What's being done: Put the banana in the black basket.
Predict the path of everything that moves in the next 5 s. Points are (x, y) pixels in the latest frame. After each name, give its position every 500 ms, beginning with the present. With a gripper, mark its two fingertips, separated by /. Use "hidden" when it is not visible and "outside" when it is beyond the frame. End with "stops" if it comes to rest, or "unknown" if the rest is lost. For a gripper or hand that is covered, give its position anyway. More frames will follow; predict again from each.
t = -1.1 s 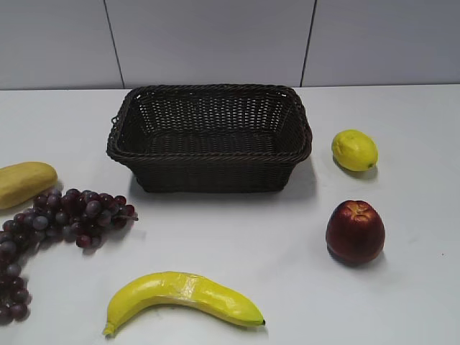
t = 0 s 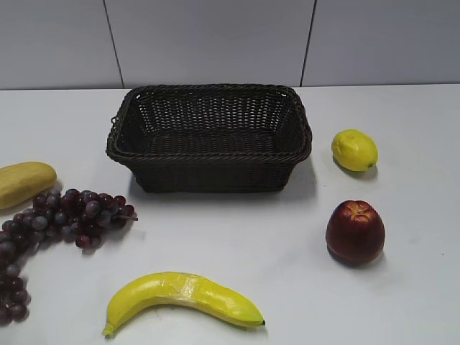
yellow banana: (183, 295) (183, 295) (183, 295) (183, 295) (183, 295) (183, 296) (185, 256) (188, 151) (206, 108) (219, 98) (221, 141)
robot's left gripper: outside outside (82, 229)/(70, 291) (168, 247)/(157, 300) (186, 265)/(175, 314) (192, 279)/(181, 326) (186, 282)/(177, 316) (189, 138)/(183, 168) (202, 36)/(203, 65) (220, 94)/(220, 118) (220, 90)/(221, 127)

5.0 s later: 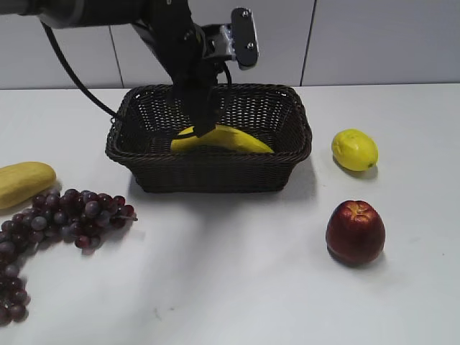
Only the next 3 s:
robot's left gripper: (220, 87)/(221, 124) (135, 17)/(162, 46) outside/(41, 67) outside outside outside outside

